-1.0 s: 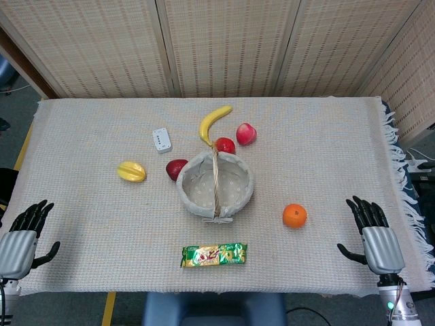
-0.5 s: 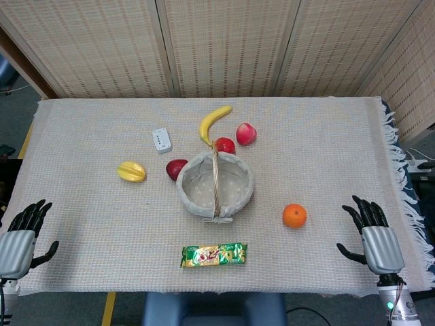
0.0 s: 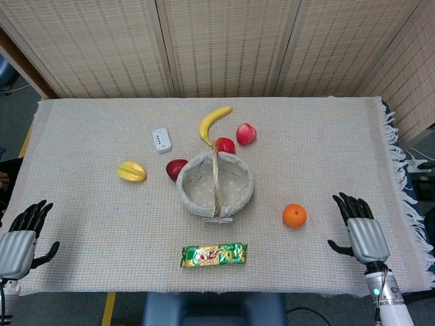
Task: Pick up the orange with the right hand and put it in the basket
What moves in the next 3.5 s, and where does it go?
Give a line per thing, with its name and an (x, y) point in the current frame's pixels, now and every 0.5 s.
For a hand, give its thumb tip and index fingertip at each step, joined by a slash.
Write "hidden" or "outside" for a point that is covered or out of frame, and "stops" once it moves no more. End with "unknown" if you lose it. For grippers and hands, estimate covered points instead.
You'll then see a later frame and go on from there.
orange: (294, 216) (294, 216) (294, 216) (283, 207) (261, 182) (234, 179) (223, 180) (210, 179)
right hand: (329, 241)/(334, 196) (300, 236)/(299, 194) (288, 228)/(288, 193) (275, 216)/(275, 194) (253, 192)/(253, 167) (225, 188)/(225, 165) (229, 193)/(228, 168) (233, 193)/(233, 170)

